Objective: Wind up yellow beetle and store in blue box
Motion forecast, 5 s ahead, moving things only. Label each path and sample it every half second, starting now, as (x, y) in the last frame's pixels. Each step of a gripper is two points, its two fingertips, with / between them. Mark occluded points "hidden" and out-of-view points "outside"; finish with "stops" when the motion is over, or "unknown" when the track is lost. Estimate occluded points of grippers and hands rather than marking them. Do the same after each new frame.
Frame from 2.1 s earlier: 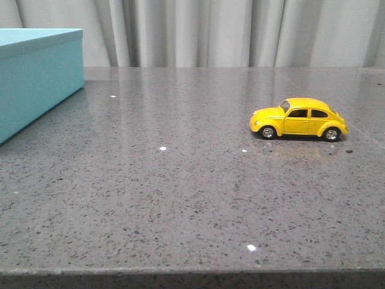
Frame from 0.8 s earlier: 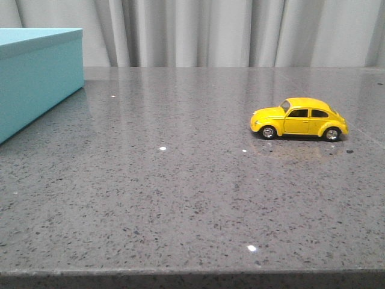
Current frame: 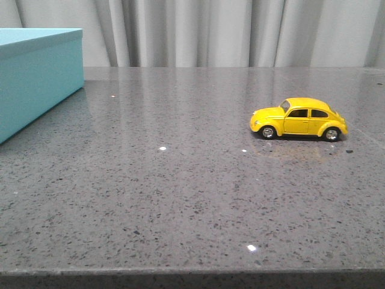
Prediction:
yellow toy beetle car: (299, 119) (299, 119) (299, 119) (299, 119) (299, 119) (299, 119) (291, 119) (301, 119) (315, 119) (294, 118) (153, 112)
robot's right gripper: outside outside outside outside (309, 10)/(355, 21) (264, 68)/(309, 77) (263, 98)/(308, 105) (282, 102)/(328, 104) (330, 96)/(377, 92) outside outside

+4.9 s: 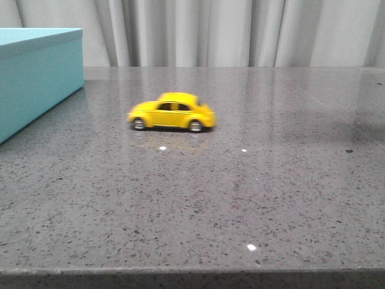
yellow toy beetle car: (172, 113) (80, 108) (80, 108) (80, 108) (80, 108) (81, 106) (82, 101) hidden hidden hidden hidden
robot's left gripper: outside outside outside outside (95, 62)/(95, 82) (95, 89)/(92, 110) (95, 91)/(95, 103) outside outside outside outside

